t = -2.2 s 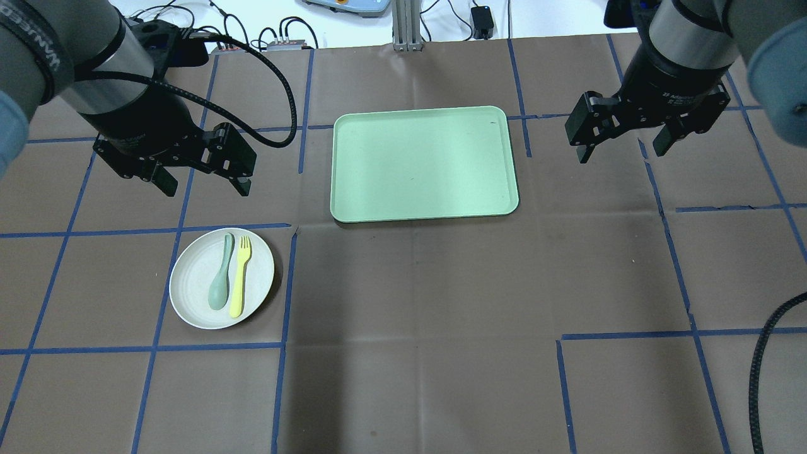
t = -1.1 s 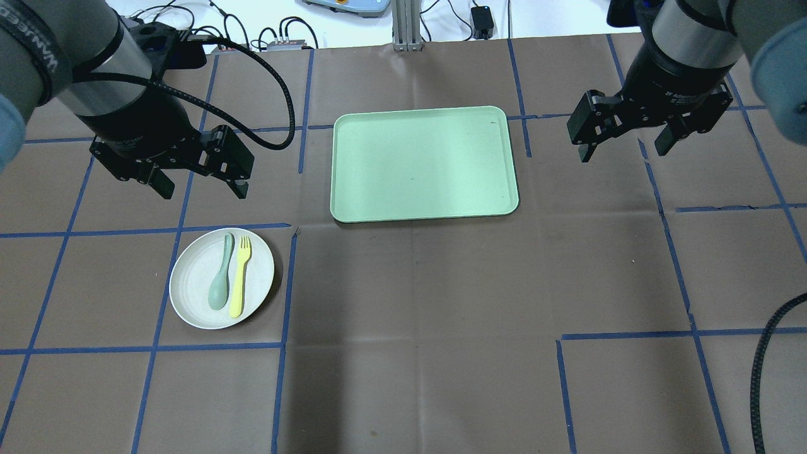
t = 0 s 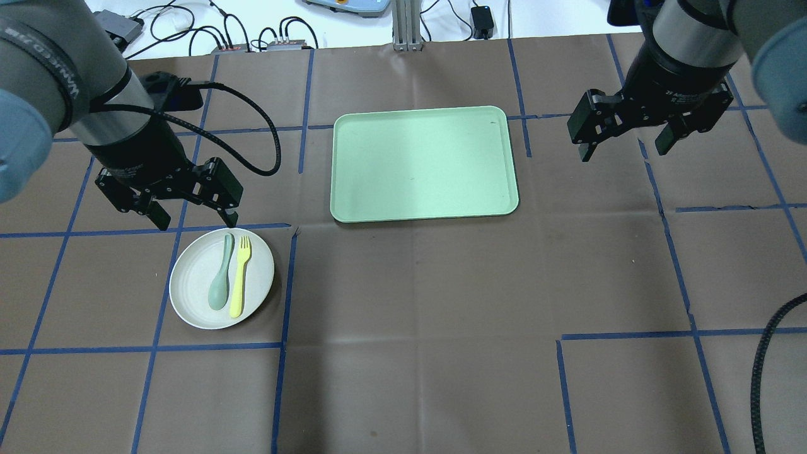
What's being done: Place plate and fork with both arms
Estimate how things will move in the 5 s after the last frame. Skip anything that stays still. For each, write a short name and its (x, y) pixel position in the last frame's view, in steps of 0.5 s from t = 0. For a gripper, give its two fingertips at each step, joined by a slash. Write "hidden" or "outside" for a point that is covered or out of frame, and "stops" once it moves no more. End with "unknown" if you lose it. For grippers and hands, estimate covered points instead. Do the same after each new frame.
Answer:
white round plate: (222, 279) (222, 279) (222, 279) (222, 279) (222, 279) (222, 279) (222, 279) (222, 277) (222, 276) (230, 266) (246, 248)
yellow fork: (241, 276) (241, 276) (241, 276) (241, 276) (241, 276) (241, 276) (241, 276) (240, 274) (240, 272) (248, 262) (263, 245)
pale green spoon: (222, 274) (222, 274) (222, 274) (222, 274) (222, 274) (222, 274) (222, 274) (222, 272) (222, 270) (230, 260) (245, 244)
robot's left gripper: (171, 224)/(233, 221) (134, 247)/(188, 246) (123, 256)/(169, 259) (124, 258)/(163, 264) (141, 264)/(176, 268) (160, 270)/(181, 271) (166, 273)/(181, 273) (172, 275)/(181, 275) (178, 272)/(180, 272) (180, 262)/(181, 262) (204, 244)/(205, 244)

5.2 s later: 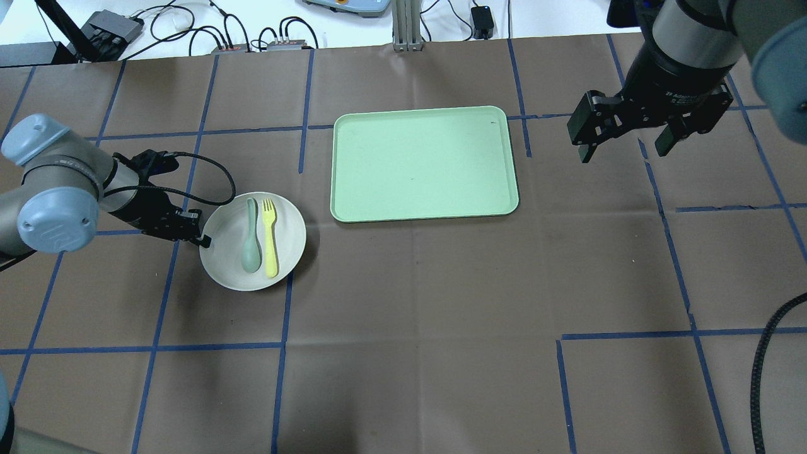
white round plate: (252, 241) (311, 207) (368, 175) (390, 162) (412, 148) (410, 154) stops
yellow fork: (270, 238) (327, 205) (381, 174) (403, 160) (424, 146) (422, 152) stops
pale green spoon: (251, 237) (309, 204) (364, 173) (386, 160) (409, 146) (406, 151) stops
robot's left gripper: (223, 231)/(225, 231) (277, 200)/(279, 200) (321, 175)/(323, 174) (360, 145)/(361, 145) (369, 151)/(370, 150) (363, 155)/(364, 155) (360, 157)/(367, 156) (321, 149)/(356, 145) (260, 140)/(316, 138) (203, 165)/(273, 166) (165, 219)/(240, 221)
robot's right gripper: (585, 157)/(656, 151) (585, 157)/(656, 151) (585, 157)/(656, 151) (585, 156)/(656, 151) (585, 156)/(656, 151) (585, 157)/(656, 151) (586, 158)/(656, 152) (587, 158)/(657, 152) (586, 153)/(657, 147) (574, 130)/(642, 124) (509, 100)/(569, 94)

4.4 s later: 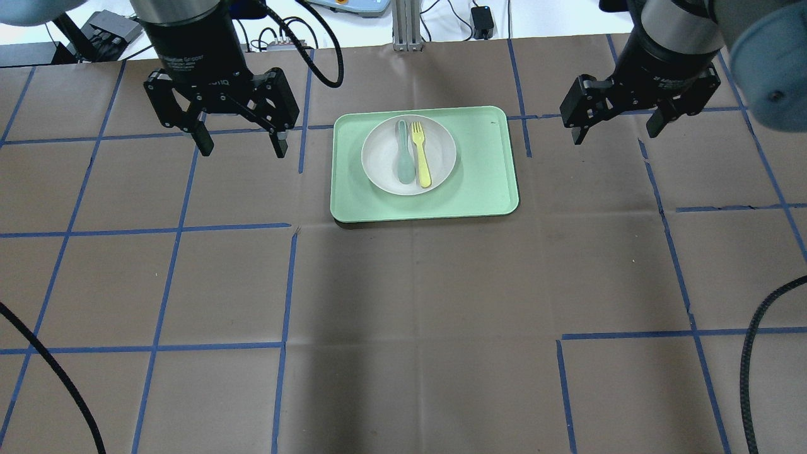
robot's left gripper: (214, 152)/(281, 153) (174, 223)/(249, 225) (159, 192)/(233, 195) (189, 186)/(259, 190) (202, 192)/(270, 201) (199, 196)/(267, 206) stops
robot's right gripper: (579, 138)/(648, 132) (531, 104)/(593, 98) (449, 97)/(502, 92) (419, 115)/(466, 111) (419, 135)/(456, 130) (419, 148)/(443, 145) (422, 155)/(441, 153) (422, 156)/(439, 154) stops

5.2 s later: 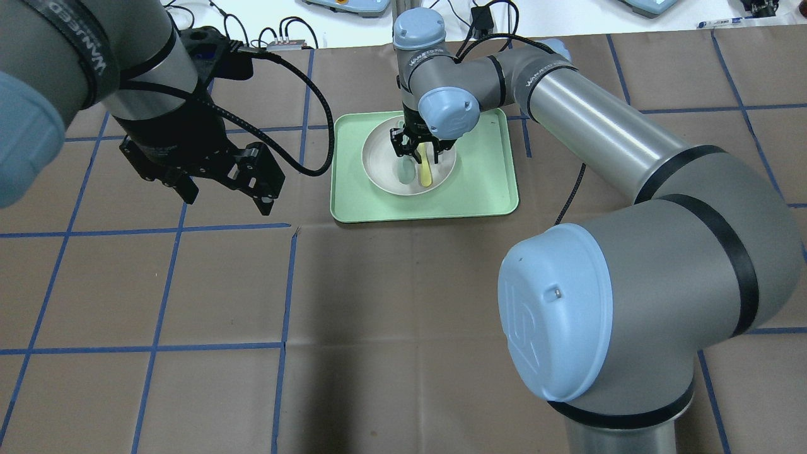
yellow fork: (421, 154) (422, 154) (425, 154) (424, 151) (425, 146) (438, 144) (469, 153) (485, 160) stops
robot's right gripper: (421, 160)/(437, 158) (420, 161)/(437, 159) (421, 161)/(436, 160) (424, 160)/(432, 159) (420, 153)/(429, 152) (435, 149)/(444, 148) (480, 159)/(489, 159) (482, 166)/(490, 166) (480, 164)/(491, 164) (473, 148)/(513, 147) (509, 131)/(563, 127)

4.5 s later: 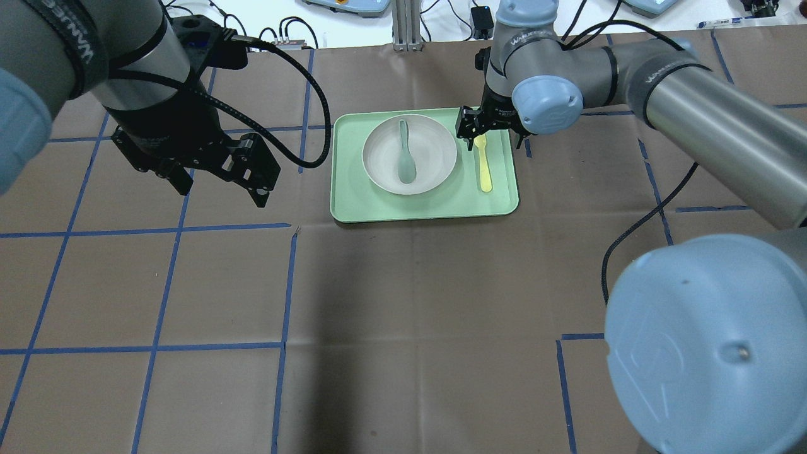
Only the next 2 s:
robot's right gripper: (474, 147)/(514, 146) (512, 131)/(566, 126) (559, 160)/(623, 156) (565, 172)/(632, 168) (570, 170)/(637, 167)

